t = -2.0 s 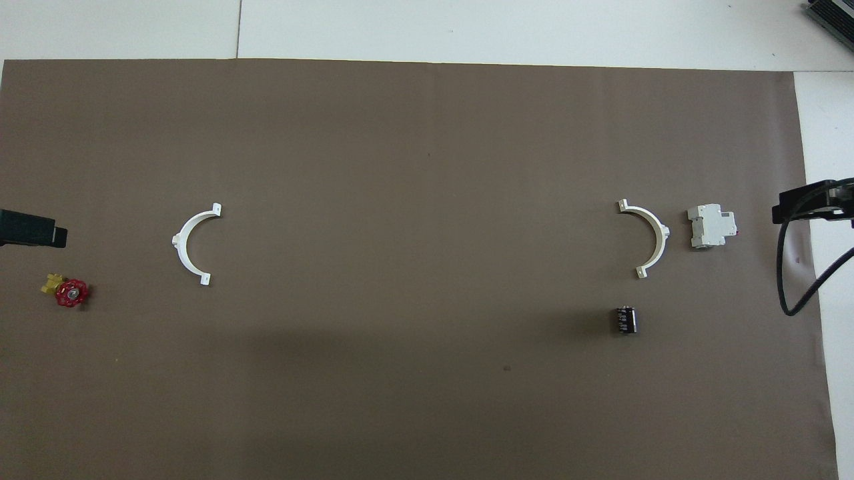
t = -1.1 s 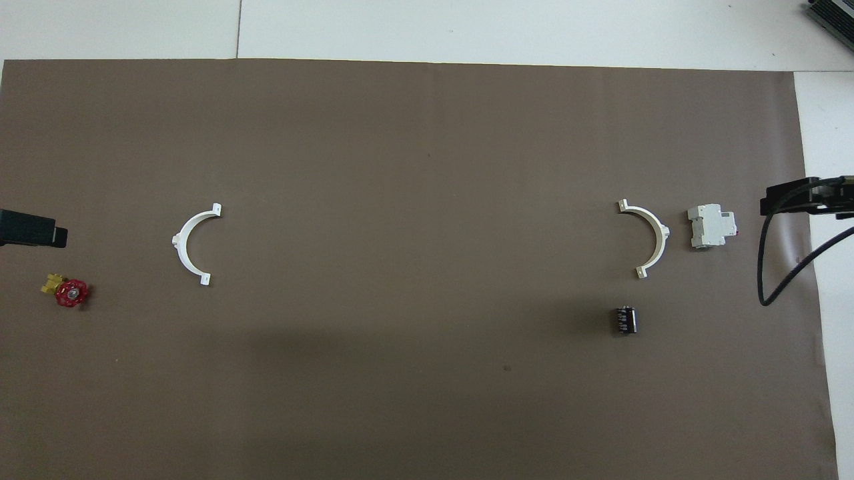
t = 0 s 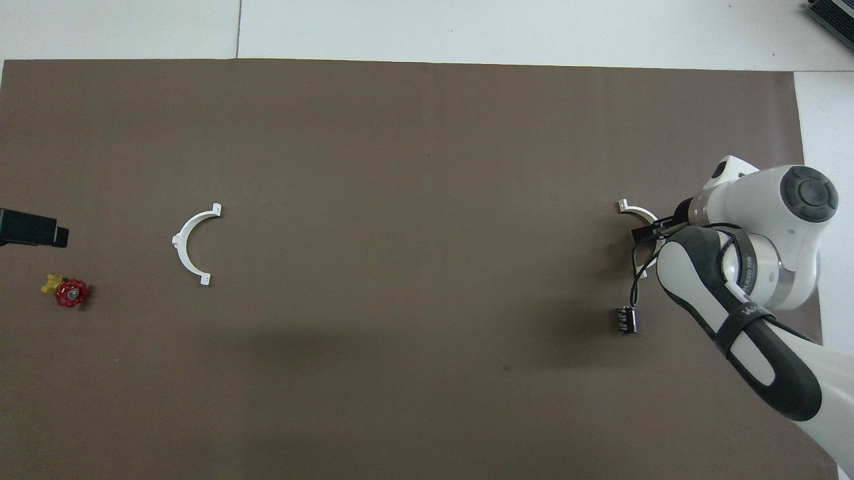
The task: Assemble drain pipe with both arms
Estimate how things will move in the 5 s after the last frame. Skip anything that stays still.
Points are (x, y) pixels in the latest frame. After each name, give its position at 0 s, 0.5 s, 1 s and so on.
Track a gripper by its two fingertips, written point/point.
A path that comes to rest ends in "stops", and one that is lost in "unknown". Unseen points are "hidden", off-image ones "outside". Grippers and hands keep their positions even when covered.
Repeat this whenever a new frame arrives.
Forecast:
white half-ring pipe clamp: (645, 239) (644, 238) (638, 233) (585, 216) (493, 226) (449, 243) (447, 248) stops
robot's left gripper: (53, 236)/outside (53, 236)/outside (53, 236)/outside (54, 236)/outside (54, 236)/outside (56, 237)/outside (57, 236)/outside (85, 222)/(13, 221) (141, 205)/(80, 205) (175, 211)/(123, 213) (188, 215)/(141, 225)
robot's right gripper: (680, 222)/(639, 235) (671, 227)/(648, 235) (667, 225)/(657, 227) (594, 218)/(584, 217) (502, 230)/(492, 229) (470, 239)/(460, 240) (469, 245)/(459, 246) (483, 242)/(447, 244) (608, 203)/(555, 196) (735, 226)/(679, 217) (804, 242)/(746, 235)

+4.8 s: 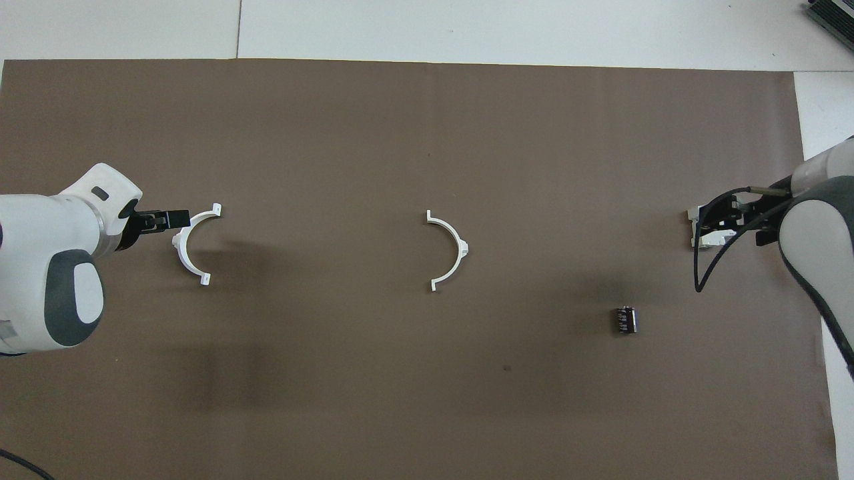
white half-ring pipe clamp: (196, 244) (196, 244) (196, 244) (200, 240) (212, 234) (265, 217) (357, 236) (393, 244) (401, 247) (407, 252) (407, 252)
robot's left gripper: (182, 214)/(133, 222) (195, 220)/(150, 233) (202, 235)/(157, 247) (196, 237)/(168, 244) (205, 228)/(195, 230) (283, 216)/(272, 219) (369, 249)/(359, 253) (383, 243)/(374, 247) (394, 251)/(385, 254) stops
robot's right gripper: (777, 239)/(720, 232) outside/(789, 233) outside/(787, 243) (849, 249)/(777, 250) (845, 244)/(771, 247) (839, 235)/(764, 234) stops

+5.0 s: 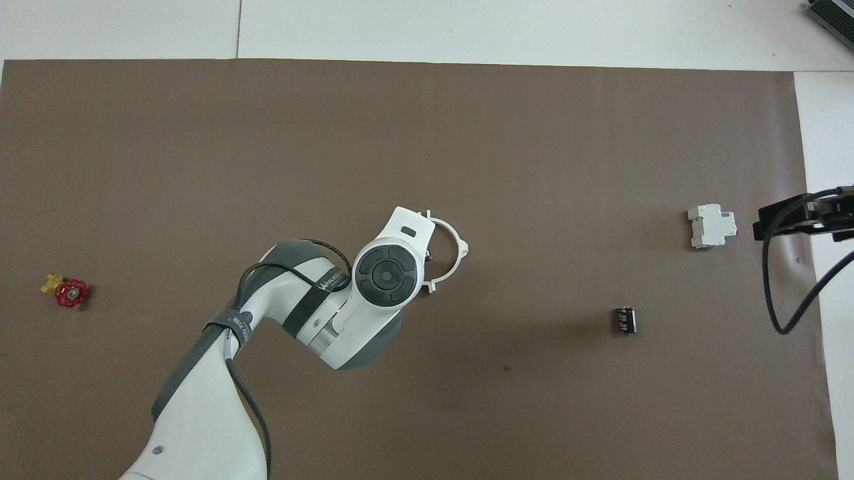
robot's left gripper: (397, 256)/(387, 260) (398, 256)/(389, 260) (399, 257)/(390, 260) (400, 257)/(391, 261) (400, 256)/(390, 259) (400, 255)/(390, 259) (409, 252)/(381, 261) (414, 248)/(371, 263) (413, 248)/(370, 263) (409, 243)/(364, 259) (303, 227)/(244, 235)

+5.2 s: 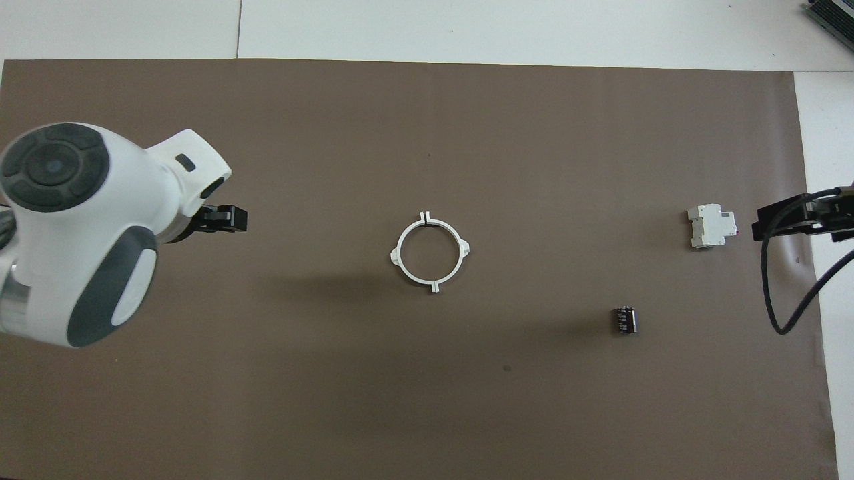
robot's left gripper: (223, 221)/(159, 220) (92, 228)/(27, 217) (102, 217)/(37, 204) (136, 207)/(70, 193) (135, 208)/(66, 194) (133, 210)/(64, 196) (133, 211)/(64, 198) (98, 234)/(21, 220) (82, 243)/(2, 229) (76, 244)/outside (76, 244)/outside

